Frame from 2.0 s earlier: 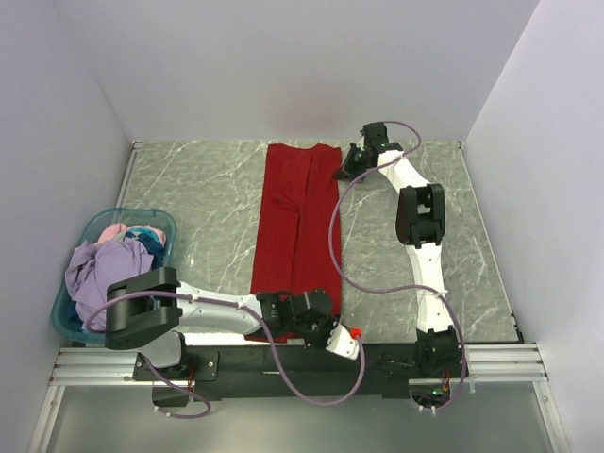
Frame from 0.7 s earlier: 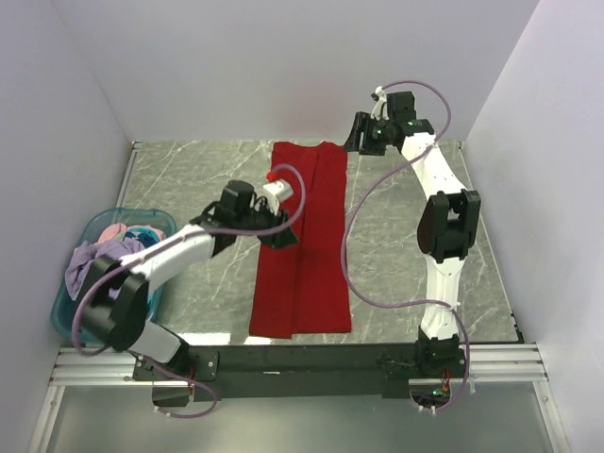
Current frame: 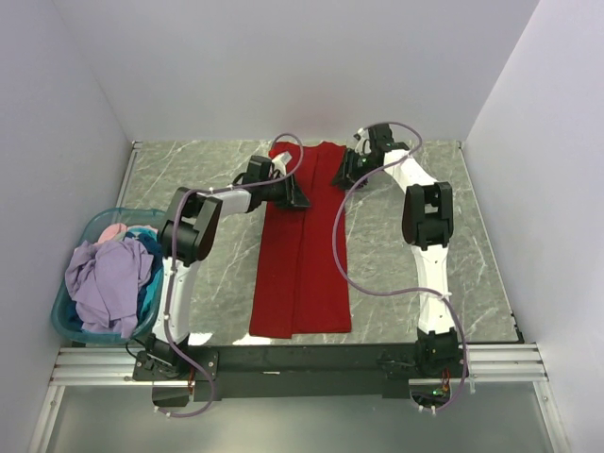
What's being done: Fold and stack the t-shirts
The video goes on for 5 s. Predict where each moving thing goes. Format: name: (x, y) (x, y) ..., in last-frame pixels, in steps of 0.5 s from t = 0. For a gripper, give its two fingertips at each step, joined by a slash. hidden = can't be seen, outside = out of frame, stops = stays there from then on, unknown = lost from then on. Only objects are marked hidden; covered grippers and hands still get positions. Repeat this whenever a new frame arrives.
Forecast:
red t-shirt: (304, 242) (308, 227) (308, 225) (308, 225) (308, 225) (308, 225) (308, 225) (308, 225) (308, 225) (310, 212) (310, 201)
robot's left gripper: (306, 206)/(311, 205) (310, 191)/(314, 187) (292, 159)/(311, 160) (237, 152)/(260, 179) (257, 297)/(255, 322) (267, 301)/(264, 319) (269, 303)/(267, 311) (268, 313)/(268, 313) (268, 298)/(268, 298) (273, 245)/(273, 245) (277, 205)/(277, 205)
robot's right gripper: (330, 185)/(337, 188) (338, 178)/(349, 182) (353, 153)/(371, 150) (359, 179)/(381, 153) (349, 302)/(350, 275) (347, 309)/(345, 287) (345, 303)/(343, 293) (345, 303)/(345, 303) (350, 293)/(350, 293) (348, 250)/(348, 250) (345, 212)/(345, 212)

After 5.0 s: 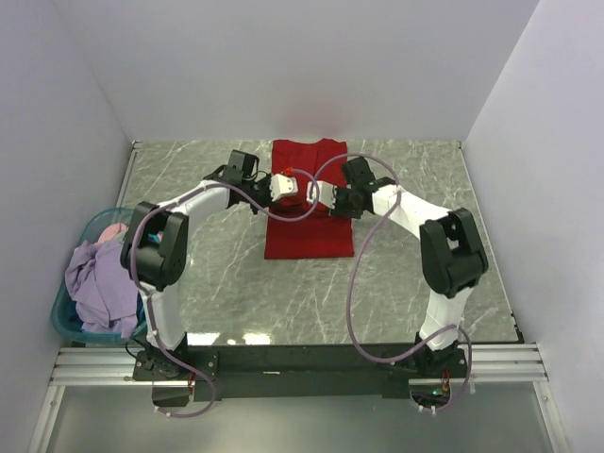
red t-shirt: (310, 200) (309, 198) (309, 198) (309, 198) (308, 196) (307, 190) (306, 200) (304, 249) (305, 250) (303, 248) (302, 275)
robot's left gripper: (277, 204)/(277, 204) (274, 188)/(276, 196) (258, 205)/(261, 214) (267, 246)/(267, 257) (272, 247)/(272, 251) (271, 249)/(271, 249) (267, 231)/(267, 231) (262, 303)/(262, 303) (262, 232)/(262, 232) (264, 231)/(264, 231) (255, 263)/(259, 270)
robot's right gripper: (345, 211)/(345, 211) (340, 206)/(343, 190) (352, 210)/(355, 199) (342, 252)/(343, 242) (343, 253)/(343, 242) (346, 247)/(346, 247) (352, 229)/(352, 229) (362, 291)/(362, 291) (348, 231)/(348, 231) (338, 230)/(338, 230) (340, 264)/(340, 259)

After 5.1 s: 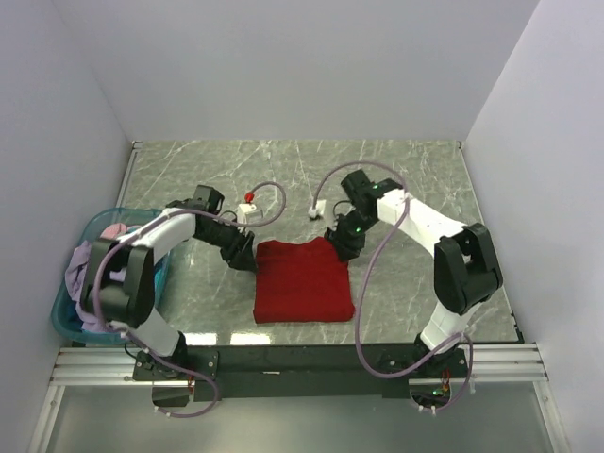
robot's left gripper: (254, 260)/(258, 270) (289, 251)/(289, 264) (298, 254)/(298, 263) (298, 265)/(298, 265) (300, 261)/(300, 261) (296, 248)/(296, 248) (297, 240)/(297, 240) (290, 229)/(291, 242) (268, 235)/(274, 244) (264, 236)/(273, 243) (263, 238)/(273, 244)
robot's right gripper: (340, 261)/(341, 254) (318, 225)/(318, 225) (311, 220)/(311, 220) (305, 230)/(305, 230) (295, 253)/(295, 253) (297, 257)/(297, 257) (298, 258)/(298, 258) (311, 238)/(316, 237) (337, 229)/(346, 227) (336, 240)/(346, 237) (335, 249)/(342, 246)

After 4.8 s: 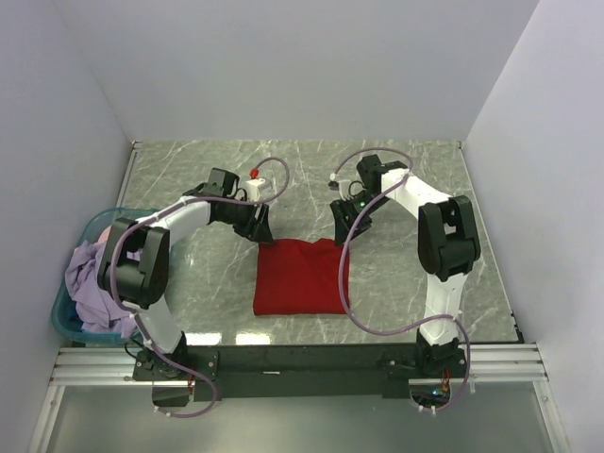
red t-shirt: (301, 277) (301, 277) (301, 277) (301, 277) (302, 271) (301, 258) (301, 258) (299, 253) (296, 248) (295, 244) (295, 243)
robot's left gripper: (264, 236)/(273, 241) (262, 238)/(272, 243) (260, 238)/(270, 243) (262, 240)/(262, 240) (260, 234)/(260, 234) (253, 221)/(259, 223) (272, 217)/(283, 218) (279, 227)/(287, 220) (273, 224)/(280, 221) (272, 255)/(278, 247) (278, 242)/(280, 242)
robot's right gripper: (335, 245)/(344, 242) (336, 252)/(343, 248) (341, 251)/(341, 251) (344, 245)/(344, 245) (348, 239)/(348, 239) (340, 220)/(348, 217) (312, 212)/(320, 213) (312, 223)/(317, 227) (315, 211)/(322, 215) (307, 245)/(313, 250) (307, 237)/(310, 238)

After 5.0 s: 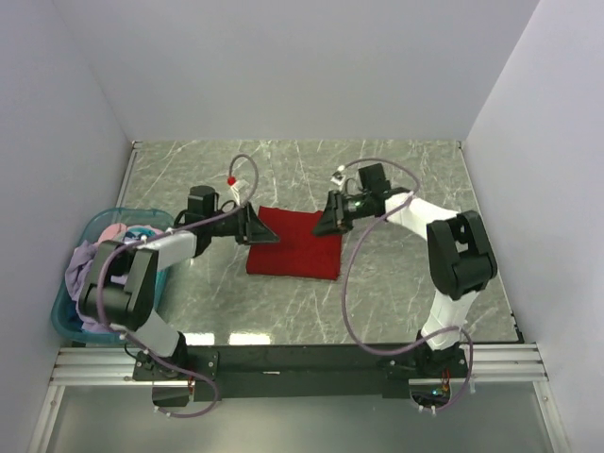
red t-shirt: (295, 243) (295, 243) (295, 243) (295, 243) (298, 242) (298, 241) (298, 239) (298, 239) (293, 235) (268, 215) (218, 185)
robot's left gripper: (275, 241)/(278, 239) (278, 271)/(280, 268) (268, 261)/(271, 259) (271, 252)/(274, 250) (267, 249)/(271, 246) (273, 216)/(277, 212) (252, 198)/(262, 192) (250, 190)/(279, 196) (280, 243)/(309, 247) (249, 223)/(277, 222) (188, 187)/(215, 186)
robot's right gripper: (311, 233)/(314, 235) (304, 271)/(305, 272) (326, 269)/(328, 270) (324, 284)/(326, 285) (334, 262)/(337, 263) (321, 219)/(324, 221) (347, 189)/(356, 194) (338, 197)/(361, 195) (374, 203)/(401, 205) (383, 201)/(409, 205) (389, 201)/(415, 206)

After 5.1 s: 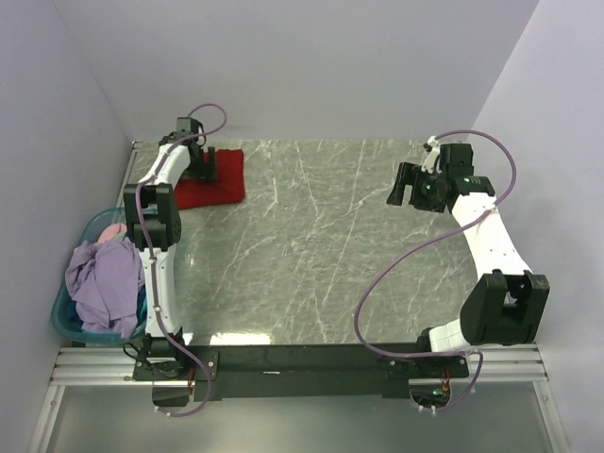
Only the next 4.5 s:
red t-shirt: (206, 178) (183, 175) (182, 175) (181, 175) (181, 175) (179, 172) (172, 167) (168, 164) stops
robot's left gripper: (181, 183)/(208, 183) (154, 177)/(181, 179) (145, 170)/(174, 172) (154, 172)/(185, 173) (165, 200)/(193, 199) (172, 206)/(199, 203) (172, 197)/(199, 194) (173, 190)/(199, 189) (165, 164)/(196, 166) (195, 219)/(226, 225)
robot's right gripper: (389, 201)/(415, 206) (389, 202)/(416, 207) (389, 204)/(415, 210) (389, 203)/(415, 208) (388, 202)/(414, 208) (388, 203)/(414, 209) (386, 205)/(412, 211) (386, 206)/(411, 212) (390, 192)/(417, 196) (392, 229)/(419, 226)

